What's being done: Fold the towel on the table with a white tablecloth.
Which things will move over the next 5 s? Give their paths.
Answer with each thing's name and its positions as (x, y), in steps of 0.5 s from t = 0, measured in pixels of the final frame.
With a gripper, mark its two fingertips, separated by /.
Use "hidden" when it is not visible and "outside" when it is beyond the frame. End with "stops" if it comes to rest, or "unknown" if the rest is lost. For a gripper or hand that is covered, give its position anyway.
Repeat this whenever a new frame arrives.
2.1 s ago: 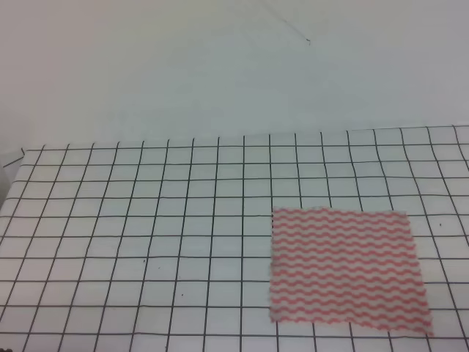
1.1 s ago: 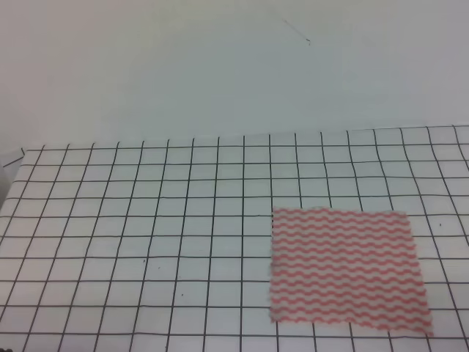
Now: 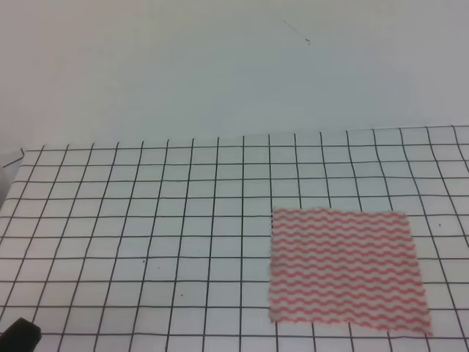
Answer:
left gripper: (40, 329)/(23, 319) (44, 331)/(28, 320) (32, 315)/(9, 300) (95, 303)/(84, 287) (151, 304)/(149, 287) (153, 308)/(152, 290) (158, 315)/(157, 297) stops
right gripper: outside outside outside outside (440, 302)/(439, 285) (436, 319)/(446, 282) (425, 327)/(424, 291) (426, 319)/(424, 286) (420, 316)/(419, 283) (412, 314)/(413, 279) (410, 284)/(410, 252)

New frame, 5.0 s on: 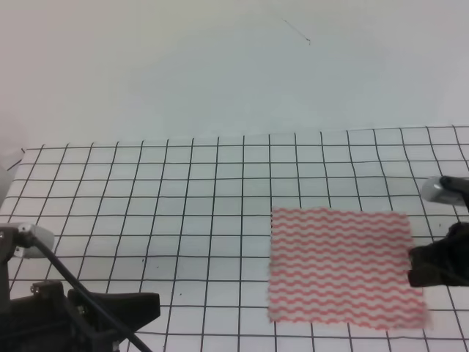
left gripper: (160, 314)/(158, 295) (162, 328)/(161, 308) (162, 330)/(161, 310) (161, 331)/(161, 311) (161, 331)/(161, 311) (161, 331)/(161, 311) (162, 334)/(162, 315) (163, 341)/(164, 321) (165, 343)/(166, 323) stops
right gripper: (410, 284)/(410, 252) (431, 283)/(424, 250) (424, 310)/(423, 276) (418, 321)/(420, 290) (412, 321)/(417, 289) (404, 319)/(411, 287) (403, 325)/(414, 293) (419, 315)/(426, 284) (425, 323)/(429, 285) (415, 325)/(420, 285) (414, 326)/(417, 287)

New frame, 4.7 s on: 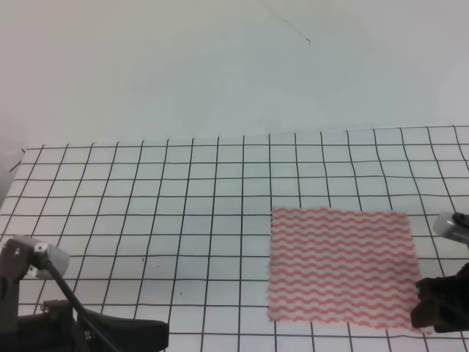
left gripper: (168, 344)/(168, 324) (167, 342)/(167, 323) (166, 341)/(167, 321) (166, 340)/(167, 320) (166, 340)/(167, 320) (162, 331)/(162, 312) (165, 337)/(165, 318) (160, 329)/(161, 310) (150, 312)/(150, 293) stops
right gripper: (413, 324)/(417, 285) (415, 327)/(418, 288) (416, 329)/(418, 290) (410, 326)/(413, 285) (415, 325)/(416, 285) (408, 287)/(411, 249) (407, 291)/(411, 254) (428, 302)/(431, 276) (424, 294)/(430, 264) (420, 318)/(425, 281) (417, 327)/(420, 288)

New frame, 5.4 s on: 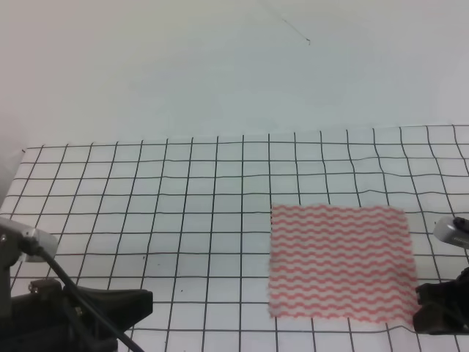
pink and white wavy-striped towel: (344, 264) (344, 265) (343, 265) (340, 260) (340, 251) (342, 242) (344, 236) stops
right gripper: (415, 329)/(417, 290) (410, 323)/(413, 286) (406, 310)/(411, 276) (402, 282)/(407, 252) (394, 243)/(398, 217) (394, 220)/(394, 196) (406, 216)/(401, 194) (396, 219)/(394, 197) (368, 208)/(361, 193) (343, 206)/(328, 197) (332, 226)/(310, 216)

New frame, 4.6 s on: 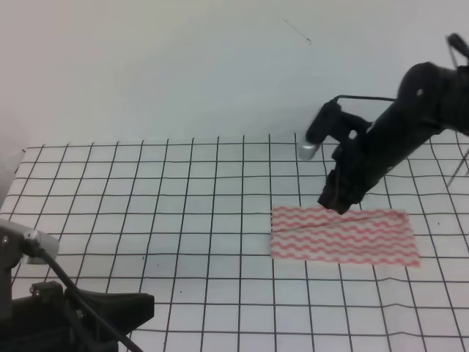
left gripper: (153, 315)/(152, 296) (153, 317)/(152, 298) (152, 318)/(152, 299) (151, 319)/(151, 300) (150, 320)/(150, 301) (149, 320)/(149, 301) (149, 320)/(149, 301) (151, 324)/(151, 305) (154, 329)/(154, 309) stops
right gripper: (341, 213)/(320, 202) (329, 229)/(307, 219) (320, 244)/(296, 234) (316, 252)/(292, 243) (313, 259)/(287, 253) (311, 259)/(286, 249) (307, 242)/(285, 225) (301, 229)/(280, 211) (294, 218)/(275, 200) (302, 225)/(283, 213) (307, 236)/(287, 228)

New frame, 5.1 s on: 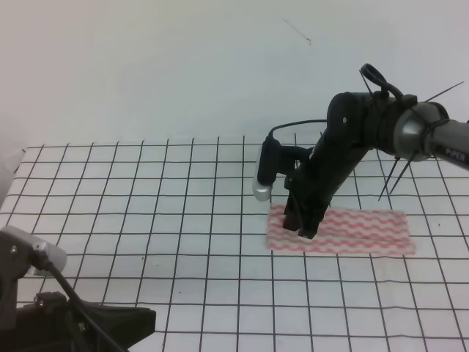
pink and white wavy-striped towel: (339, 230) (336, 227) (333, 224) (331, 222) (328, 219) stops
left gripper: (155, 330)/(155, 311) (154, 332)/(154, 313) (154, 333)/(154, 314) (155, 334)/(155, 315) (155, 335)/(156, 316) (155, 336)/(156, 316) (158, 331)/(158, 311) (161, 327)/(161, 307) (163, 330)/(163, 311) (165, 334)/(166, 314) (166, 335)/(166, 315)
right gripper: (306, 237)/(287, 228) (303, 231)/(284, 215) (301, 226)/(283, 207) (299, 221)/(282, 202) (297, 216)/(281, 196) (319, 188)/(308, 175) (359, 181)/(353, 172) (385, 200)/(381, 187) (385, 209)/(383, 186) (385, 218)/(385, 186) (385, 223)/(385, 187)

